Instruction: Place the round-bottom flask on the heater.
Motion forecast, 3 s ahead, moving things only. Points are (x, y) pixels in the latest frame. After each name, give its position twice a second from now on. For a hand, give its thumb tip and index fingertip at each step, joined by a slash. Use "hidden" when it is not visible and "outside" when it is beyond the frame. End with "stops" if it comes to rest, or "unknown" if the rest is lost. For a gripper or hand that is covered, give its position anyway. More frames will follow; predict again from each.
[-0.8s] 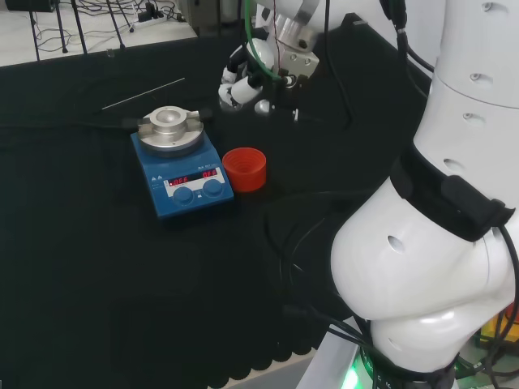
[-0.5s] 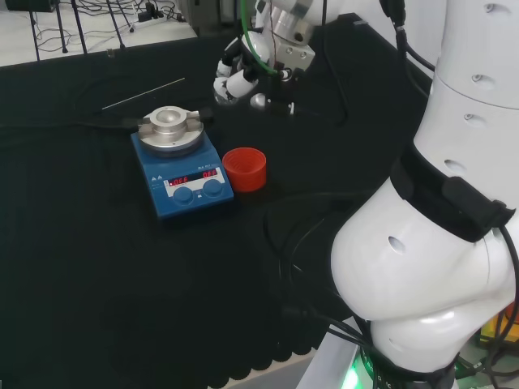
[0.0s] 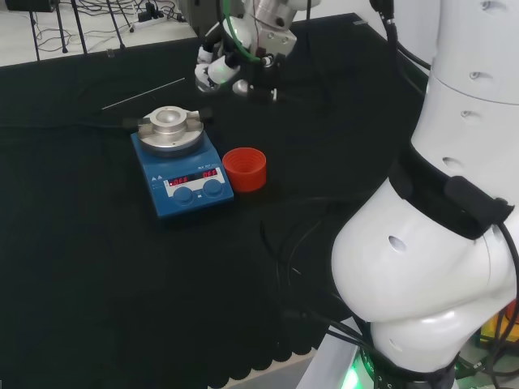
small clear round-bottom flask: (207, 83) (182, 85) (170, 98) (164, 106) (164, 111) (165, 113) (166, 114)
five-fingered robot hand: (209, 79)/(200, 72) (185, 81)/(175, 74) (172, 93)/(163, 87) (166, 101)/(157, 95) (165, 104)/(157, 99) (166, 106)/(158, 101) (169, 107)/(160, 102)

